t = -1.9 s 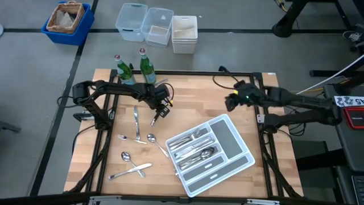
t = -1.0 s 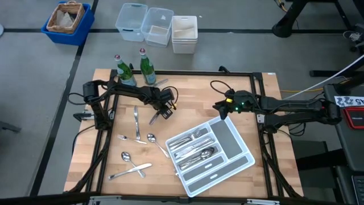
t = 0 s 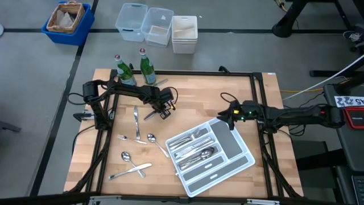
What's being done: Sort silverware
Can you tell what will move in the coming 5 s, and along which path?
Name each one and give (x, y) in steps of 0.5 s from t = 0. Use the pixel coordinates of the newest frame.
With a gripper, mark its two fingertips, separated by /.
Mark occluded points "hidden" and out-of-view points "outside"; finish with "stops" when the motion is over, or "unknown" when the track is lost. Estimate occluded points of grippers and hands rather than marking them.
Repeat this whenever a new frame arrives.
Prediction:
silver table knife: (158, 110) (159, 110) (163, 110) (171, 113) (179, 116) (188, 126) (190, 139) (192, 149) stops
robot's left gripper: (160, 110)/(161, 111) (162, 109)/(163, 109) (166, 108)/(166, 108) (174, 107)/(175, 108) (182, 113)/(182, 114) (194, 124)/(195, 125) (196, 141)/(197, 142) (195, 146)/(195, 147) (195, 145)/(196, 147) (196, 138)/(198, 142) (189, 107)/(192, 110)
robot's right gripper: (216, 117)/(217, 114) (219, 120)/(219, 117) (219, 120)/(220, 118) (219, 120)/(220, 117) (218, 118)/(217, 115) (223, 122)/(222, 118) (226, 123)/(225, 119) (231, 124)/(229, 120) stops

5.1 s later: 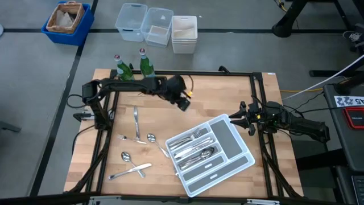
robot's left gripper: (185, 103)/(188, 105) (159, 88)/(163, 90) (148, 89)/(151, 92) (149, 89)/(152, 92) (147, 90)/(151, 92) (145, 93)/(149, 95) (142, 90)/(146, 93) (143, 89)/(146, 92) (146, 90)/(149, 93) stops

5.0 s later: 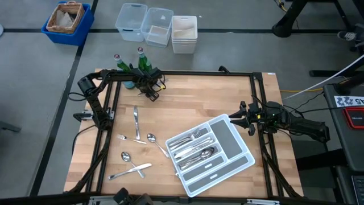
silver table knife: (152, 87) (152, 87) (152, 87) (152, 87) (152, 87) (152, 87) (152, 87) (154, 88) hidden (169, 114) (164, 116)
robot's left gripper: (146, 91)/(149, 94) (151, 90)/(154, 93) (149, 90)/(153, 91) (146, 92)/(150, 91) (157, 89)/(161, 89) (162, 81)/(165, 80) (161, 82)/(164, 81) (162, 84)/(166, 84) (172, 99)/(176, 99) (177, 115)/(180, 116) (162, 120)/(166, 121)

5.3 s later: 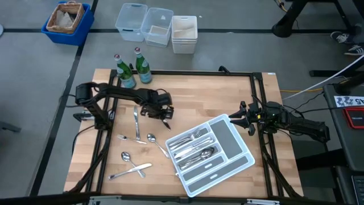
silver table knife: (160, 117) (160, 116) (160, 116) (159, 117) (158, 118) (158, 117) (162, 113) (174, 110) (189, 124) (190, 140) (191, 149)
robot's left gripper: (160, 119)/(164, 119) (158, 115)/(162, 114) (157, 116)/(161, 114) (156, 116)/(160, 114) (156, 116)/(157, 116) (157, 115)/(157, 115) (161, 108)/(162, 108) (175, 103)/(176, 103) (191, 124)/(191, 124) (191, 142)/(191, 143) (192, 144)/(192, 145)

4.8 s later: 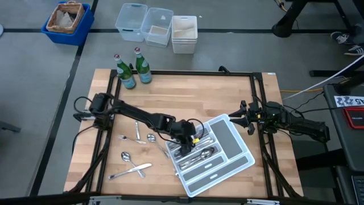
robot's left gripper: (193, 142)/(193, 143) (191, 145)/(191, 147) (187, 140)/(188, 143) (163, 128)/(165, 130) (134, 130)/(136, 133) (134, 136)/(136, 138) (136, 136)/(138, 138) (140, 134)/(143, 136) (144, 129)/(146, 131) (147, 126)/(150, 127) (151, 122)/(154, 124)

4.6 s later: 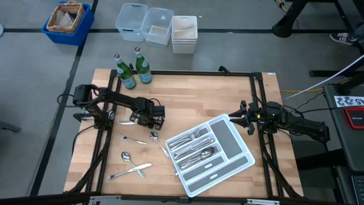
silver table knife: (136, 122) (135, 123) (135, 124) (134, 125) (135, 125) (135, 126) (137, 126) (145, 125) (159, 128) (172, 135) (185, 143)
robot's left gripper: (147, 125)/(150, 126) (149, 122)/(151, 124) (134, 123)/(135, 126) (132, 123)/(133, 126) (137, 122)/(139, 125) (137, 123)/(139, 126) (138, 124)/(138, 125) (145, 122)/(145, 123) (171, 119)/(172, 119) (190, 126)/(190, 127) (189, 142)/(189, 142)

